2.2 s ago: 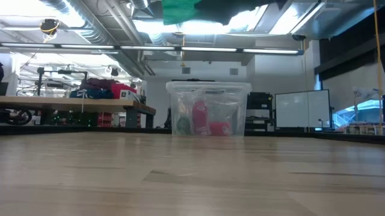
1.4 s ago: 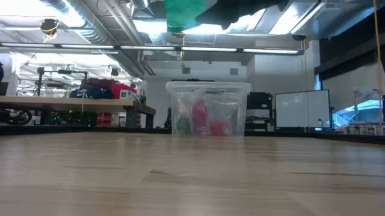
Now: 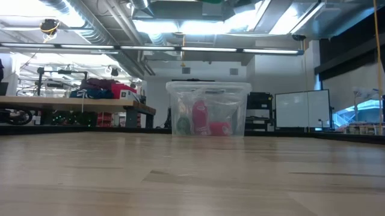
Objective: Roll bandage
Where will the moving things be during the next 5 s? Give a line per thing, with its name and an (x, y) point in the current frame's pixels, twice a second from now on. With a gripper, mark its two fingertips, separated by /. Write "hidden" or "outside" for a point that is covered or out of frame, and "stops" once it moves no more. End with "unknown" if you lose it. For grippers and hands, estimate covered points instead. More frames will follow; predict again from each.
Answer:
green bandage roll: (212, 1) hidden (201, 5) (203, 6) (203, 15) (202, 4) hidden hidden hidden hidden (196, 2)
robot's left gripper: outside outside outside outside (186, 4)/(186, 4) outside outside outside outside outside outside
robot's right gripper: outside outside (201, 12)/(201, 12) (201, 18)/(205, 27) (202, 3)/(206, 15) (237, 8)/(236, 17) outside/(214, 3) outside outside outside (202, 6)/(202, 7)

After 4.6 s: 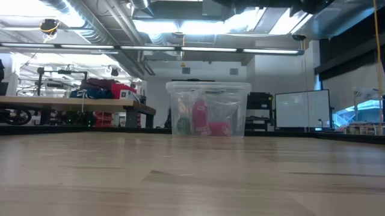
robot's right gripper: outside (202, 5)/(202, 5) outside outside/(201, 2) (202, 16)/(203, 23) outside outside outside outside outside outside

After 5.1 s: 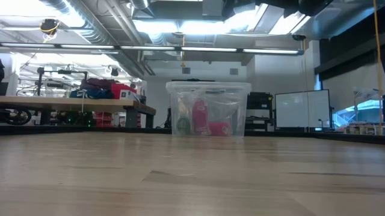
green bandage roll: hidden hidden hidden hidden hidden hidden hidden (196, 10) (201, 48) (203, 73) (202, 81)
robot's left gripper: outside outside outside outside outside outside outside outside (191, 43)/(191, 43) (196, 67)/(196, 68) (189, 73)/(189, 73)
robot's right gripper: outside outside outside outside outside outside outside outside (194, 44)/(195, 47) (203, 70)/(200, 73) (209, 52)/(207, 56)

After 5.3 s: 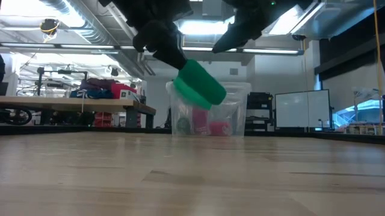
green bandage roll: (200, 84) (213, 87) (226, 89) (238, 93) (242, 101) (246, 115) (245, 116) (241, 119) (237, 123) (234, 127) (231, 131)
robot's left gripper: (191, 72)/(190, 72) (207, 63)/(207, 63) (204, 79)/(204, 79) (221, 70)/(221, 69) (223, 87)/(224, 87) (223, 106)/(223, 106) (220, 111)/(220, 111) (220, 110)/(220, 110) (215, 121)/(215, 121) (212, 131)/(212, 132) (211, 132)/(211, 132)
robot's right gripper: (216, 48)/(214, 51) (249, 54)/(245, 59) (263, 85)/(258, 88) (264, 104)/(261, 108) (256, 125)/(251, 127) (264, 140)/(260, 145) (264, 143)/(263, 150) (307, 132)/(302, 141) (250, 112)/(247, 116) (230, 130)/(229, 124) (235, 139)/(234, 134)

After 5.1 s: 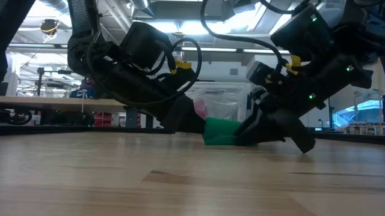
robot's left gripper: (211, 132)/(211, 133) (211, 133)/(211, 133) (208, 137)/(209, 138) (208, 139)/(208, 139) (207, 140)/(208, 140) (194, 145)/(196, 145) (214, 97)/(215, 97) (205, 128)/(206, 129) (205, 132)/(206, 133) stops
robot's right gripper: (235, 145)/(234, 140) (236, 140)/(236, 139) (234, 111)/(234, 110) (226, 113)/(226, 113) (225, 128)/(225, 128) (227, 131)/(227, 131) (227, 131)/(227, 131) (228, 132)/(228, 132) (236, 132)/(237, 131) (252, 131)/(252, 128) (231, 111)/(230, 110)

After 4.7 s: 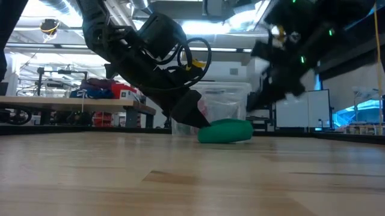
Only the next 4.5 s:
green bandage roll: (226, 131) (226, 131) (226, 132) (226, 133) (226, 134) (223, 134) (220, 133) stops
robot's left gripper: (203, 134)/(204, 135) (205, 132)/(206, 134) (206, 132)/(207, 133) (206, 131)/(207, 132) (210, 115)/(211, 115) (208, 133)/(210, 134) (199, 134)/(200, 135) (189, 107)/(190, 108) (188, 51)/(189, 50) (191, 60)/(192, 58)
robot's right gripper: (247, 110)/(246, 109) (224, 117)/(224, 116) (229, 120)/(230, 118) (226, 126)/(227, 124) (227, 133)/(228, 130) (227, 133)/(228, 131) (227, 133)/(228, 130) (241, 92)/(240, 93) (220, 77)/(221, 80) (228, 118)/(226, 118)

